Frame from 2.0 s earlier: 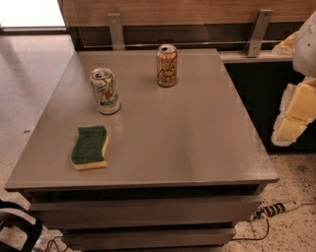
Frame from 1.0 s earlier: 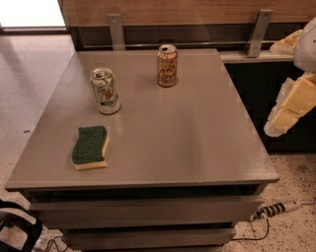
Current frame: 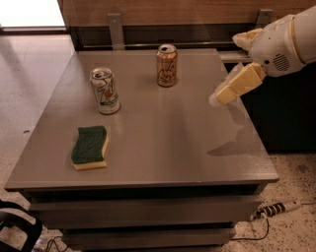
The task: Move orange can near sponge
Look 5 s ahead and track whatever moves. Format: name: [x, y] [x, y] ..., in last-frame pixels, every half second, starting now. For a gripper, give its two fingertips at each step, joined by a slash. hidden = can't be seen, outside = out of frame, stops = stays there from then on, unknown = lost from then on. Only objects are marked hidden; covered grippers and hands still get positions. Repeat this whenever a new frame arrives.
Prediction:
robot gripper: [213, 101]/[235, 38] [197, 91]/[222, 35] [181, 83]/[210, 33] [168, 79]/[201, 37] [169, 78]/[202, 37] [166, 77]/[198, 39] [163, 75]/[194, 41] [159, 74]/[188, 45] [154, 74]/[182, 48] [154, 69]/[174, 51] [154, 64]/[165, 53]

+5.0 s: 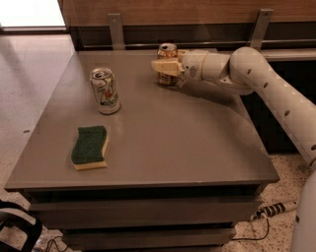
orange LaCroix can: [167, 64] [166, 64] [165, 64] [164, 62] [163, 60] [158, 69] [152, 79] [145, 93] [138, 106] [133, 117] [132, 126]
robot gripper: [154, 64]/[165, 53] [153, 64]/[165, 53] [153, 64]/[164, 53] [152, 62]/[163, 50] [151, 60]/[162, 47] [144, 70]/[156, 56] [137, 80]/[149, 65] [129, 95]/[142, 78] [120, 109]/[134, 91] [116, 120]/[130, 101] [114, 130]/[128, 110]

